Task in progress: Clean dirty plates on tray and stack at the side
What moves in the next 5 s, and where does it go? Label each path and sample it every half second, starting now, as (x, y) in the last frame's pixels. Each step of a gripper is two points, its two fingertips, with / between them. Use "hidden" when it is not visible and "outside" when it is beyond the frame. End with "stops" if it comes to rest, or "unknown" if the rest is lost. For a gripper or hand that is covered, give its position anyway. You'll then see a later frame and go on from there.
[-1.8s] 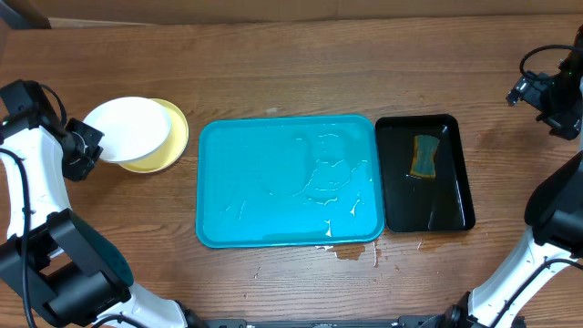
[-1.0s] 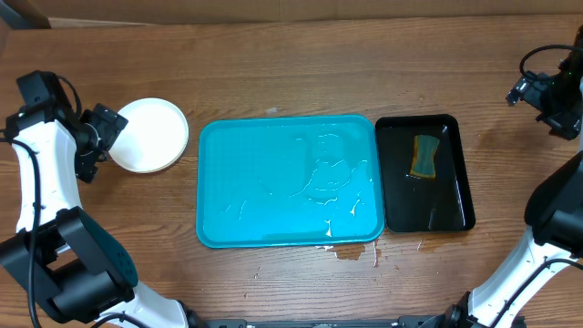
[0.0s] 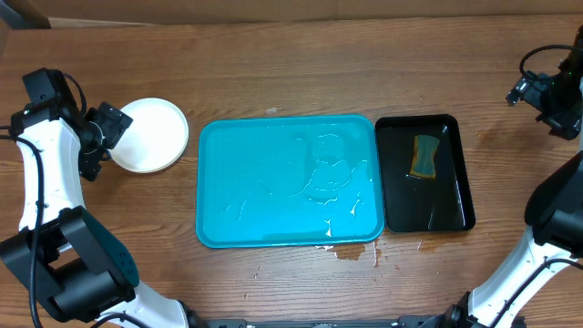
robot's right gripper: (512, 106)/(552, 132) (512, 105)/(552, 132) (549, 74)/outside outside outside (580, 97)/outside outside outside (574, 219)/outside (492, 192)/(555, 177) (445, 176)/(494, 170)

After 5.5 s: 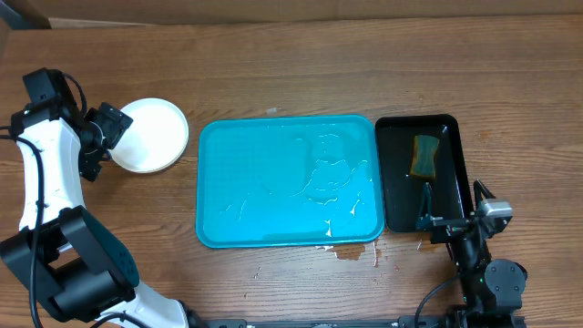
robot's left gripper: (101, 166)/(125, 128) (101, 166)/(125, 128) (101, 166)/(125, 128) (101, 166)/(125, 128) (127, 150)/(156, 115) (207, 117)/(254, 97) (159, 166)/(202, 137) (169, 185)/(202, 163) (157, 167)/(187, 162) (165, 188)/(193, 176) (162, 197)/(203, 187)

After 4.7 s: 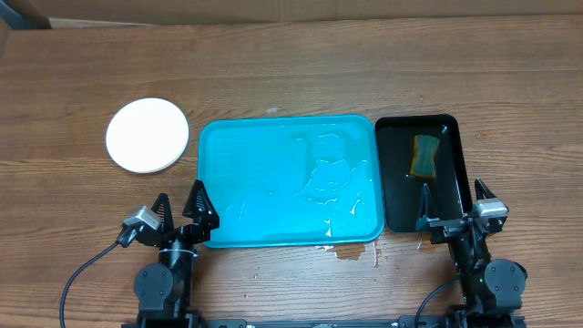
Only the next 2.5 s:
robot's left gripper: (165, 194)/(197, 181) (162, 194)/(209, 190) (165, 192)/(213, 192) stops

